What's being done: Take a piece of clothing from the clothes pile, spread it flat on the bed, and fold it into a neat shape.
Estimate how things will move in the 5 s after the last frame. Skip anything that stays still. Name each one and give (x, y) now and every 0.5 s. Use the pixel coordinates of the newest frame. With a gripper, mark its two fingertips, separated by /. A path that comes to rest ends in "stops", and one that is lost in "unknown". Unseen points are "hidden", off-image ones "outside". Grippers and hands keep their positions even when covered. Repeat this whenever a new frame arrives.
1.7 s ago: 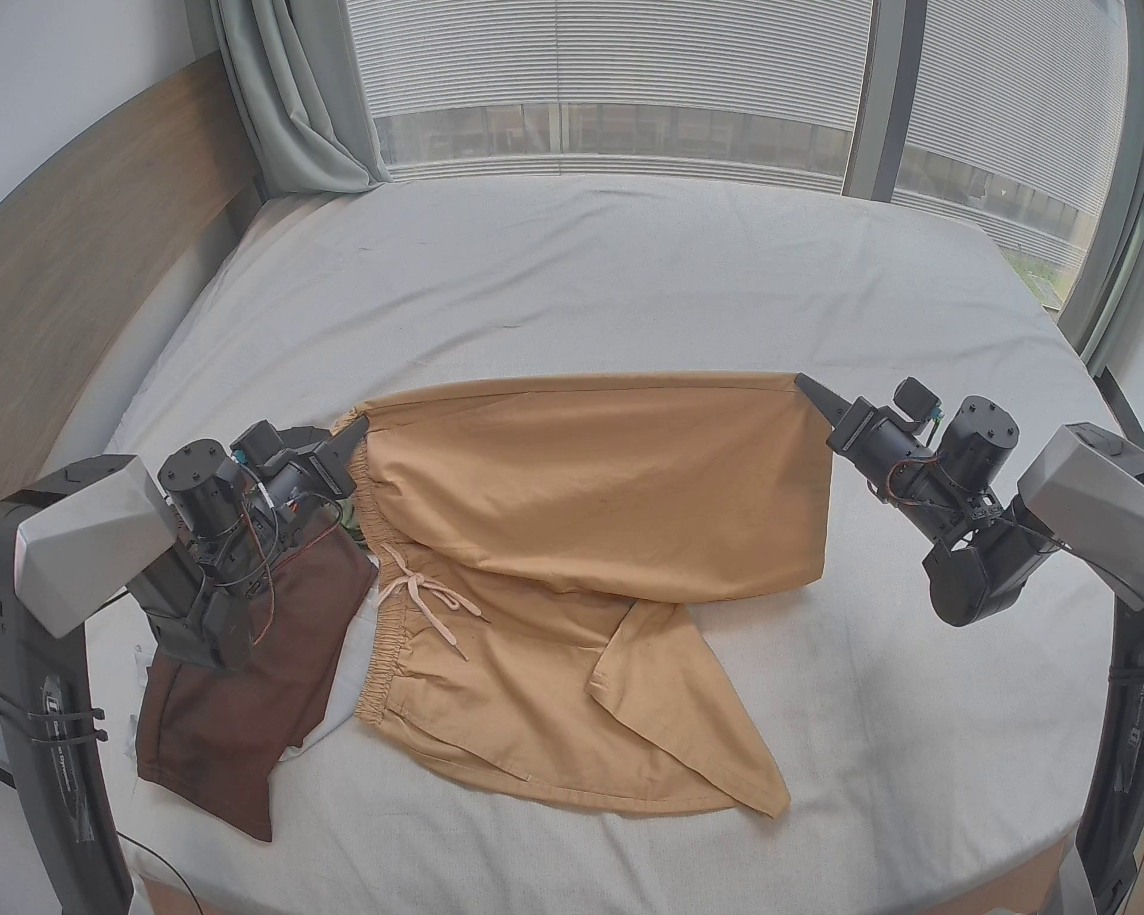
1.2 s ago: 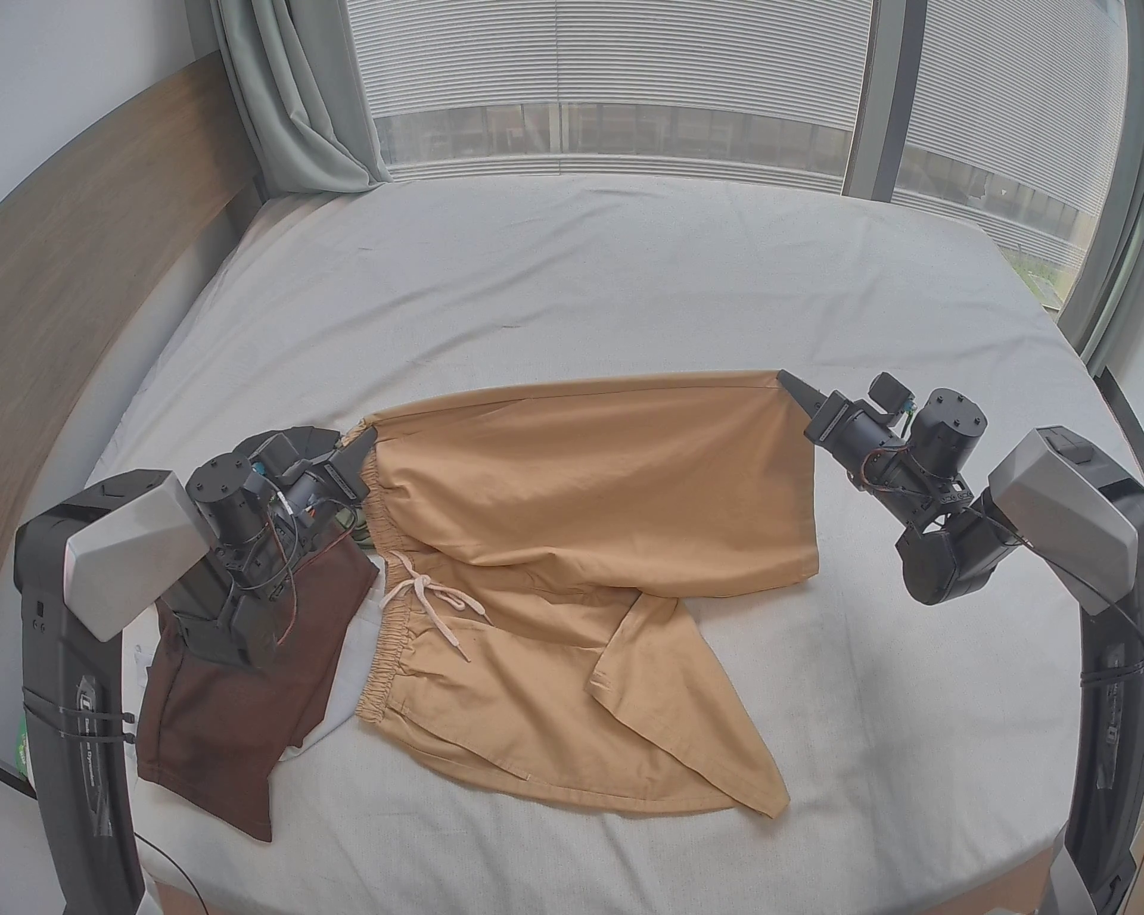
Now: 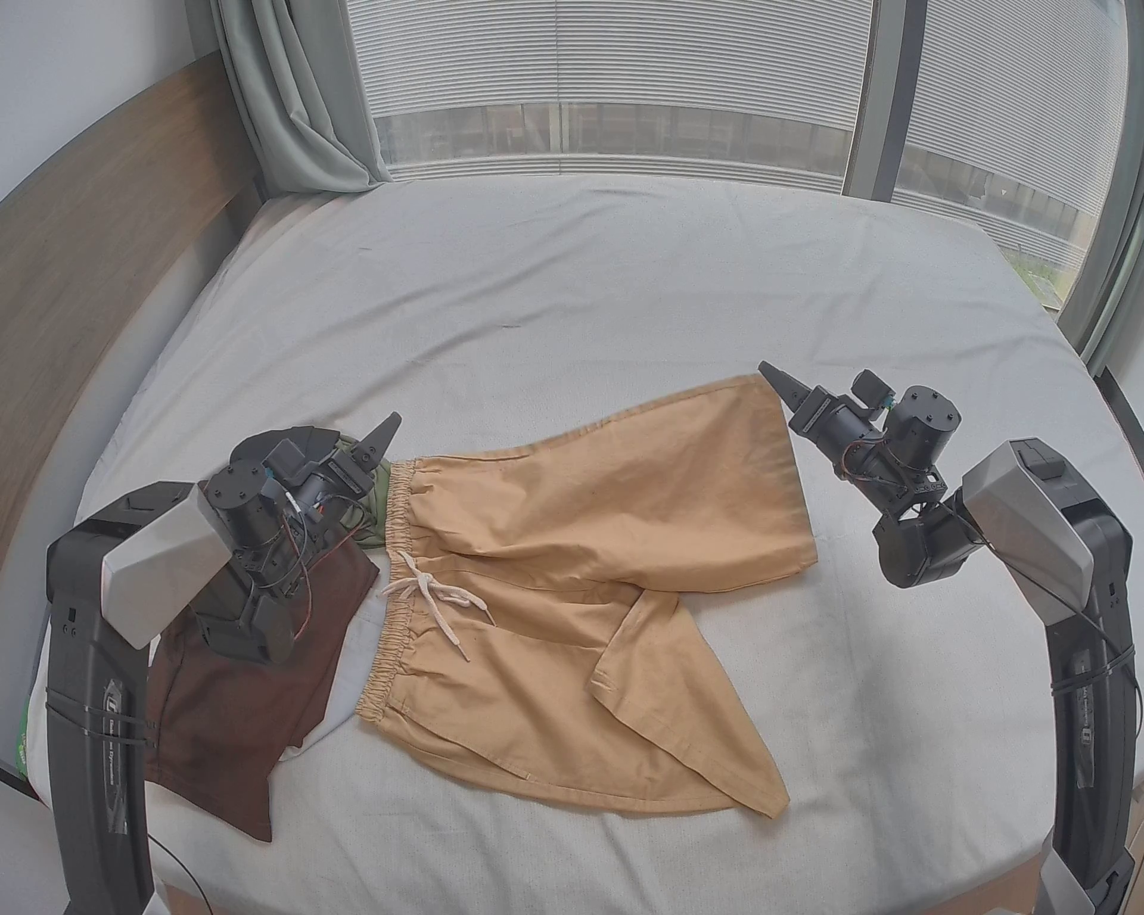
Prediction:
robot's left gripper: (361, 447)/(398, 421) (358, 458)/(396, 428) (334, 477)/(368, 451) (309, 517)/(348, 523) (302, 518)/(346, 535) (307, 528)/(352, 547) (311, 536)/(357, 555) (319, 549)/(365, 569) (325, 556)/(371, 577) stops
robot's right gripper: (765, 364)/(784, 374) (755, 401)/(795, 415) (739, 447)/(788, 447) (707, 503)/(767, 475) (678, 573)/(741, 528) (658, 616)/(721, 569) (638, 670)/(699, 619) (604, 723)/(661, 667) (588, 717)/(641, 658) (601, 699)/(648, 652) (626, 666)/(630, 662)

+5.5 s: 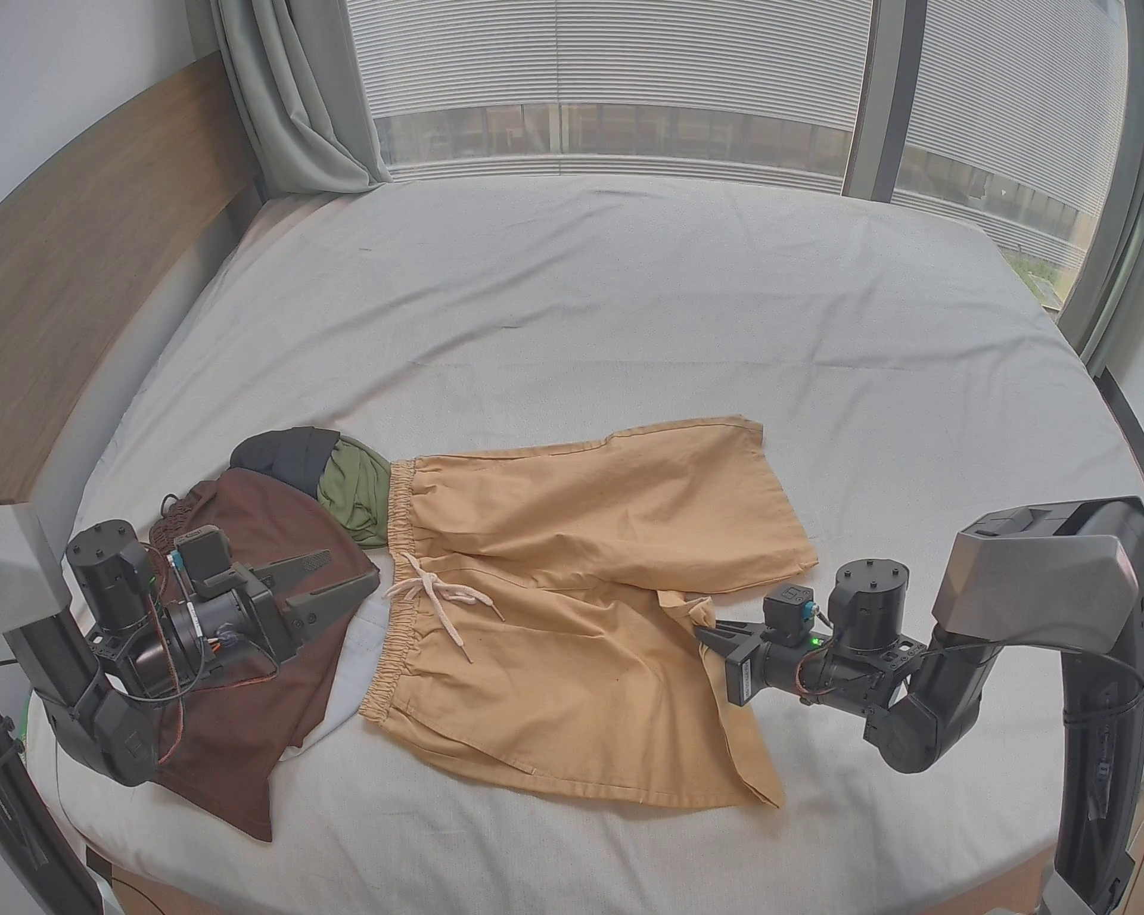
tan shorts: (583, 604) (590, 608) (599, 611) (607, 613) stops
robot's left gripper: (329, 557)/(374, 580) (330, 558)/(376, 581) (331, 557)/(376, 581) (332, 558)/(377, 581) (331, 557)/(377, 580) (332, 562)/(377, 585) (333, 608)/(371, 648) (341, 656)/(379, 689) (352, 695)/(391, 724) (355, 711)/(396, 728) (369, 711)/(412, 709)
robot's right gripper: (697, 625)/(701, 622) (740, 604)/(744, 602) (795, 591)/(799, 589) (811, 588)/(815, 586) (783, 581)/(843, 559) (806, 593)/(865, 567) (778, 642)/(836, 608) stops

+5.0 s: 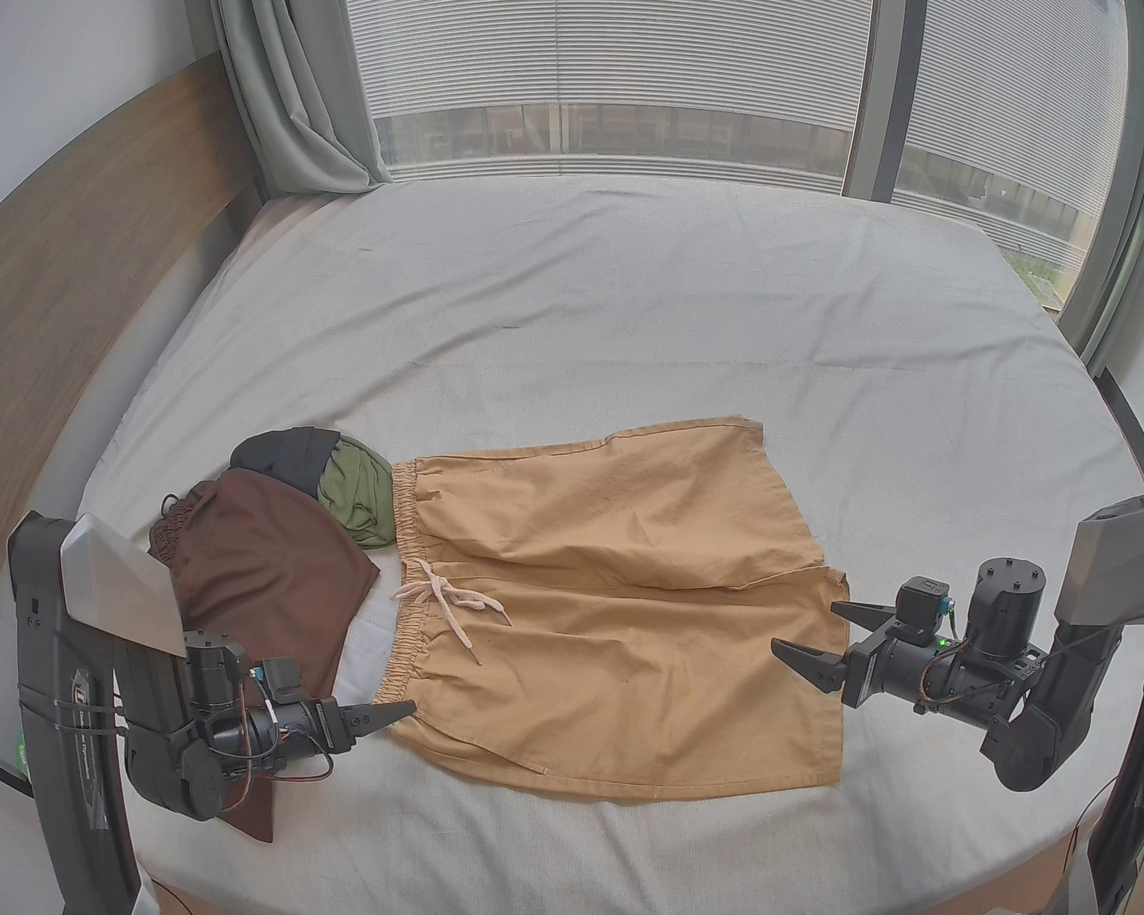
tan shorts: (615, 615) (615, 615) (615, 615) (615, 615) (615, 615) (615, 615) (615, 617) (615, 627) (612, 639) (609, 645) (607, 648)
robot's left gripper: (369, 711)/(412, 709) (380, 709)/(413, 704) (395, 713)/(399, 713) (395, 713)/(399, 713) (395, 713)/(399, 713) (395, 713)/(399, 713) (395, 717)/(399, 717) (384, 749)/(387, 750) (377, 754)/(381, 755) (372, 781)/(375, 783) (366, 796)/(369, 798)
robot's right gripper: (775, 639)/(833, 604) (776, 641)/(834, 606) (787, 709)/(845, 674) (794, 755)/(852, 728) (793, 773)/(852, 751) (805, 773)/(828, 766) (815, 771)/(818, 770) (821, 775)/(824, 773) (826, 808)/(829, 806) stops

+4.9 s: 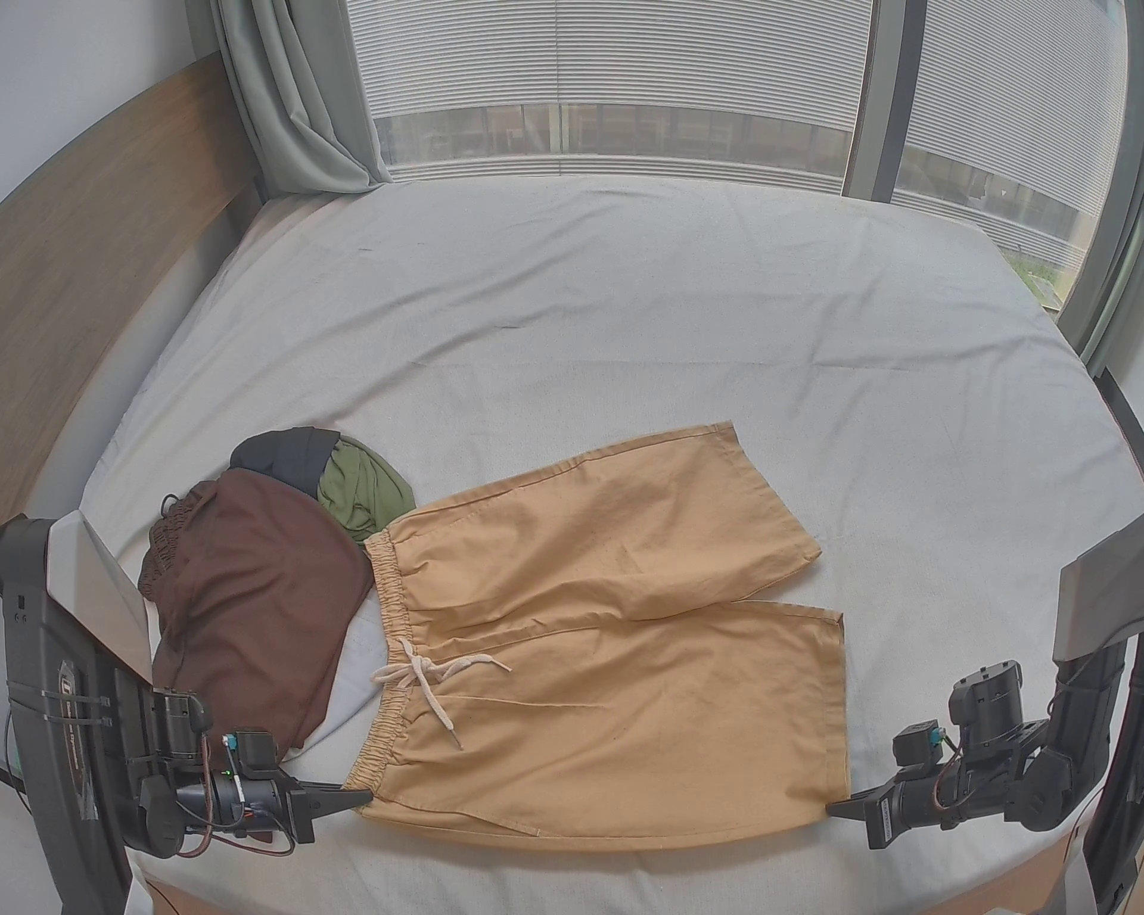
tan shorts: (608, 650) (602, 638) (602, 625) (602, 617) (602, 608) (601, 600) (600, 590) (599, 578) (599, 565) (601, 557) (605, 547)
robot's left gripper: (365, 796)/(368, 798) (369, 760)/(372, 761) (377, 697)/(380, 697) (375, 674)/(378, 674) (371, 664)/(374, 665) (367, 655)/(370, 655) (363, 646)/(366, 646) (356, 630)/(359, 629) (352, 611)/(355, 610) (350, 594)/(353, 593) (350, 578)/(353, 576)
robot's right gripper: (829, 806)/(833, 804) (823, 745)/(826, 743) (819, 715)/(822, 713) (822, 689)/(825, 687) (832, 666)/(835, 664) (840, 646)/(843, 644) (846, 619)/(849, 617) (845, 576)/(848, 574) (832, 539)/(835, 538) (810, 490)/(813, 488) (798, 438)/(801, 438)

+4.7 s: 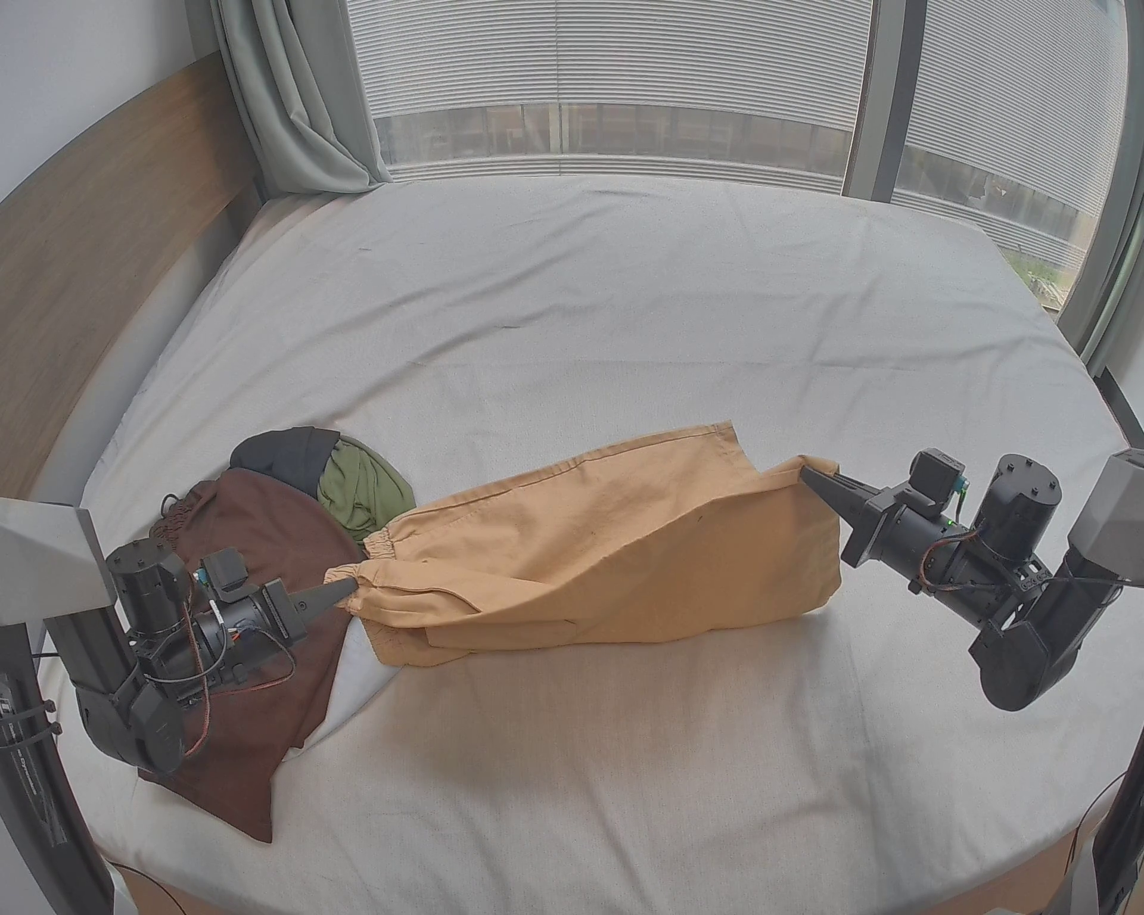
robot's left gripper: (350, 587)/(353, 585) (350, 570)/(352, 568) (353, 558)/(355, 555) (366, 550)/(368, 547) (372, 559)/(375, 556) (358, 563)/(382, 537) (351, 561)/(385, 522) (353, 563)/(387, 525) (363, 567)/(396, 530) (358, 564)/(399, 538) (346, 562)/(398, 558)
robot's right gripper: (805, 468)/(808, 467) (794, 422)/(797, 421) (782, 391)/(785, 391) (762, 396)/(764, 396) (752, 406)/(754, 406) (747, 407)/(755, 407) (725, 430)/(776, 429) (736, 475)/(787, 473) (746, 516)/(795, 517) (751, 537)/(800, 538) (748, 574)/(798, 574)

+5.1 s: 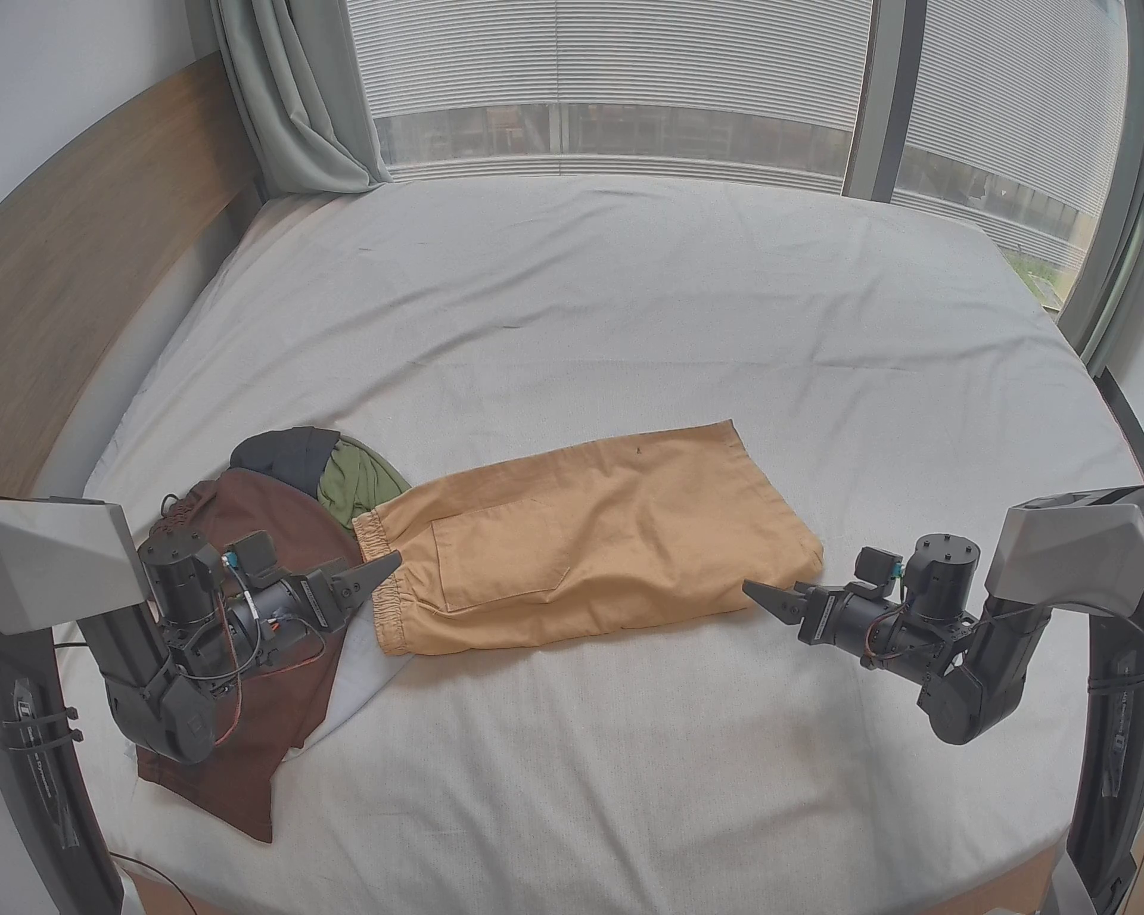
tan shorts: (592, 540) (592, 540) (592, 540) (593, 542) (597, 550) (601, 557) (619, 582) (643, 618) (653, 647) (658, 670) (654, 674)
robot's right gripper: (747, 581)/(797, 582) (725, 598)/(774, 603) (683, 586)/(730, 597) (661, 559)/(698, 586) (681, 574)/(683, 576) (691, 602)/(694, 603) (712, 640)/(714, 641) (741, 696)/(745, 696) (746, 713)/(749, 713) (749, 754)/(752, 754) (730, 745)/(788, 742)

